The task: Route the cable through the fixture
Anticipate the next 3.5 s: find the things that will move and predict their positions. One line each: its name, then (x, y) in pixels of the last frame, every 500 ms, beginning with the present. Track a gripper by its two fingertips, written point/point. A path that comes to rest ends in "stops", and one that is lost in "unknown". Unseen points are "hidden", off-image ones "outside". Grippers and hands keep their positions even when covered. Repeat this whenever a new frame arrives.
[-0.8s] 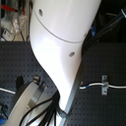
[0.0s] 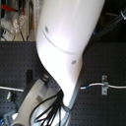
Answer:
white cable: (63, 91) (63, 88) (63, 86) (63, 84) (63, 84) (63, 84) stops
robot gripper: (54, 92)/(52, 96) (52, 88)/(51, 92) (50, 84)/(49, 88) (49, 83)/(48, 86) (48, 82)/(47, 86) (47, 81)/(46, 85) (45, 79)/(44, 82) (43, 76)/(41, 80)

